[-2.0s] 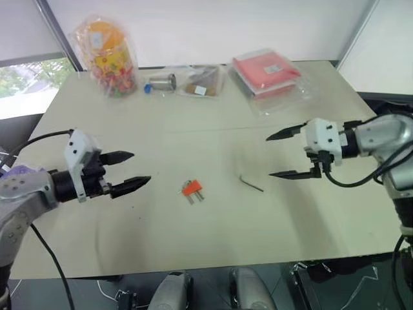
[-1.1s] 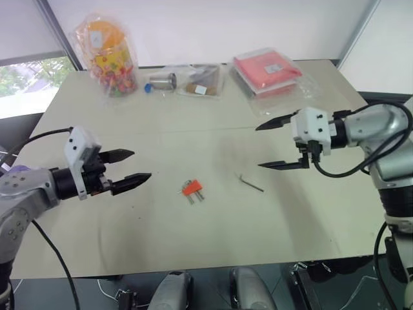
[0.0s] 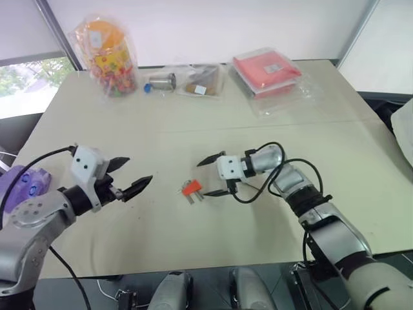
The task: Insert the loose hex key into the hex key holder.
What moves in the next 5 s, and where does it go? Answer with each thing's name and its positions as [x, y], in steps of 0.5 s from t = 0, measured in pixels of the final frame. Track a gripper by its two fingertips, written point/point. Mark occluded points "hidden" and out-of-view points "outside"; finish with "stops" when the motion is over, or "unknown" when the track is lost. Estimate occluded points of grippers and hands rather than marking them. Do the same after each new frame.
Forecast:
orange hex key holder with keys: [192, 190] [192, 190] [192, 190] [187, 192] [187, 192] [188, 190] [174, 192] [171, 196] [169, 199] [166, 203] [165, 205]
left gripper: [130, 158]/[153, 176] [129, 160]/[152, 177] [129, 159]/[153, 177] [128, 161]/[152, 180] [132, 161]/[156, 179] [136, 156]/[160, 174] [136, 157]/[160, 175] [132, 158]/[156, 175] [127, 158]/[152, 174] [123, 159]/[148, 174] [121, 160]/[147, 175]
right gripper: [196, 166]/[202, 194] [189, 168]/[195, 196] [194, 165]/[199, 193] [187, 172]/[194, 199] [187, 171]/[195, 197] [192, 177]/[196, 192] [194, 185]/[194, 187] [186, 184]/[187, 194] [178, 182]/[180, 200] [169, 185]/[172, 210] [163, 192]/[167, 218]

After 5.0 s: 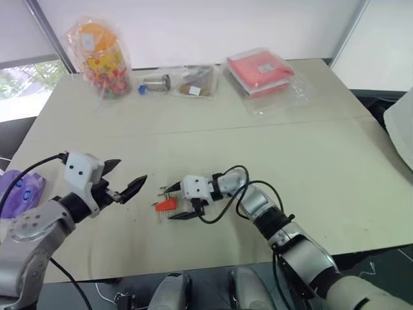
orange hex key holder with keys: [165, 205] [165, 205] [165, 205] [165, 205] [165, 205] [165, 200] [165, 176] [163, 154] [160, 132] [158, 134] [158, 139]
left gripper: [121, 160]/[147, 175] [123, 158]/[149, 173] [122, 158]/[148, 173] [122, 159]/[148, 173] [121, 160]/[147, 174] [122, 159]/[148, 173] [129, 148]/[154, 165] [140, 137]/[163, 155] [151, 126]/[172, 145] [158, 123]/[174, 144] [162, 127]/[173, 141]
right gripper: [163, 192]/[167, 218] [174, 185]/[177, 210] [173, 187]/[176, 211] [172, 191]/[175, 215] [168, 195]/[170, 212] [170, 193]/[171, 206] [171, 171]/[173, 182] [170, 148]/[171, 160] [169, 125]/[170, 138] [166, 127]/[168, 140] [165, 133]/[167, 145]

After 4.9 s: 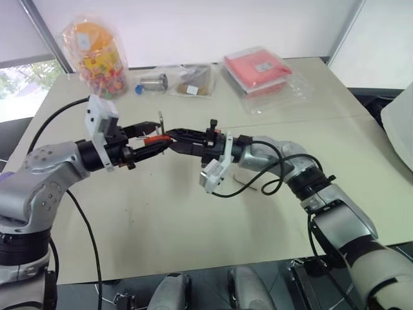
orange hex key holder with keys: [157, 138] [158, 143] [157, 144] [157, 145] [159, 146] [160, 146] [159, 146] [158, 146] [157, 144] [157, 133] [158, 125]
metal L-shaped hex key: [245, 183] [245, 183] [245, 183] [245, 183] [248, 184] [250, 184] [249, 184] [247, 183] [229, 157] [199, 104] [173, 79]
left gripper: [161, 125]/[173, 141] [166, 135]/[174, 142] [165, 136]/[172, 142] [165, 137]/[173, 143] [167, 138]/[175, 144] [167, 138]/[175, 144] [167, 138]/[175, 144] [166, 138]/[174, 144] [166, 136]/[173, 142] [165, 124]/[172, 129] [165, 116]/[172, 121]
right gripper: [165, 132]/[167, 145] [164, 134]/[166, 146] [173, 125]/[174, 147] [215, 123]/[208, 146] [236, 145]/[227, 167] [241, 165]/[233, 186] [244, 169]/[237, 185] [241, 175]/[237, 183] [221, 153]/[219, 155] [195, 96]/[192, 99] [171, 69]/[168, 73]

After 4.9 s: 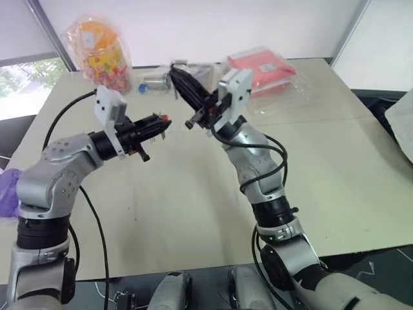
orange hex key holder with keys: [157, 125] [158, 125] [159, 125] [162, 127] [163, 127] [163, 125] [164, 124] [197, 142] [222, 168] [224, 181] [214, 176]
metal L-shaped hex key: [175, 77] [168, 87] [161, 97] [163, 101] [165, 105] [168, 112] [173, 120] [206, 140] [230, 167] [231, 178] [220, 174]
left gripper: [165, 116]/[172, 121] [166, 116]/[173, 121] [166, 116]/[174, 121] [168, 118]/[175, 122] [169, 117]/[176, 122] [168, 114]/[176, 119] [169, 113]/[177, 118] [204, 133]/[210, 136] [229, 160]/[234, 163] [231, 173]/[235, 175] [226, 168]/[231, 170]
right gripper: [172, 67]/[169, 71] [165, 77]/[162, 81] [157, 87]/[155, 91] [159, 91]/[157, 96] [164, 92]/[159, 99] [175, 94]/[163, 106] [195, 102]/[177, 117] [251, 120]/[233, 133] [283, 123]/[263, 135] stops

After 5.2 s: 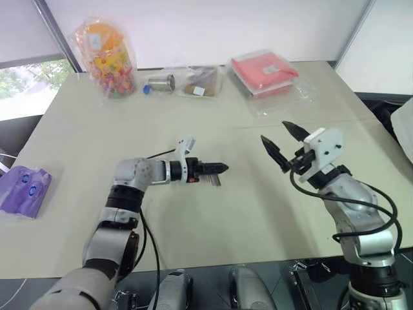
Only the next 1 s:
left gripper: [223, 165]/[229, 167] [205, 167]/[216, 175] [187, 163]/[199, 176]

